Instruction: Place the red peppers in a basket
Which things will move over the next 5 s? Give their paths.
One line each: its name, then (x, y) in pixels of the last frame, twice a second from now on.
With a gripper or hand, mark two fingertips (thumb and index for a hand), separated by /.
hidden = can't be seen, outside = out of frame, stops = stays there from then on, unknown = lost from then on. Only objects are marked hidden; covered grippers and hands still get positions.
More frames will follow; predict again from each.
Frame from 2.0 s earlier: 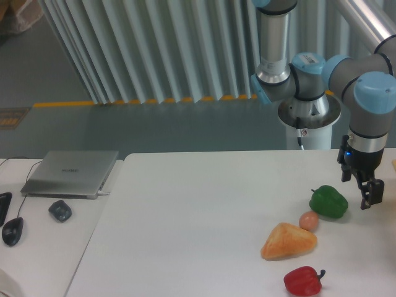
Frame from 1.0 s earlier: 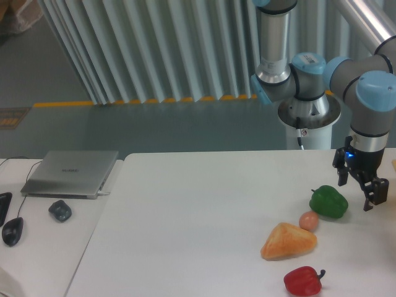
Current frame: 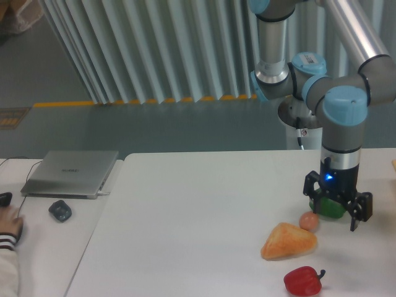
human hand: (1, 214)/(9, 207) (2, 223)/(10, 213) (2, 226)/(11, 216) (2, 226)/(11, 217) (2, 226)/(11, 217) (2, 226)/(11, 216) (2, 226)/(11, 216) (2, 226)/(10, 216) stops
gripper: (352, 228)/(316, 213) (347, 247)/(320, 226) (332, 253)/(310, 231) (330, 257)/(304, 239) (318, 262)/(293, 244) (319, 270)/(294, 252) (319, 273)/(293, 254) (316, 278)/(291, 259) (315, 279)/(290, 259) (317, 283)/(292, 263) (321, 286)/(295, 266)

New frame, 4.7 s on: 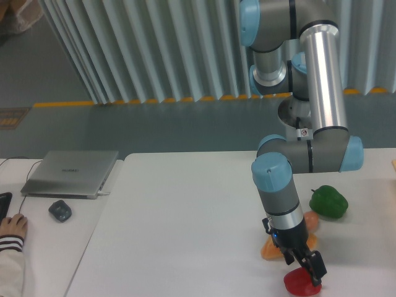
red bell pepper: (303, 282) (303, 282) (303, 282) (303, 282) (303, 281) (307, 272) (324, 247) (350, 215) (378, 194) (395, 186) hidden
gripper: (318, 284)/(293, 263) (321, 287)/(295, 266) (321, 288)/(295, 268) (319, 286)/(303, 273) (318, 283)/(304, 273) (318, 277)/(305, 268) (337, 249)/(322, 241) (365, 214)/(352, 204) (391, 197)/(381, 186) outside outside

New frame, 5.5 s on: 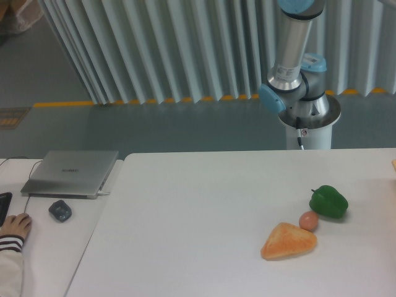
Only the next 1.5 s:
gripper: outside outside outside (390, 211)/(369, 186)

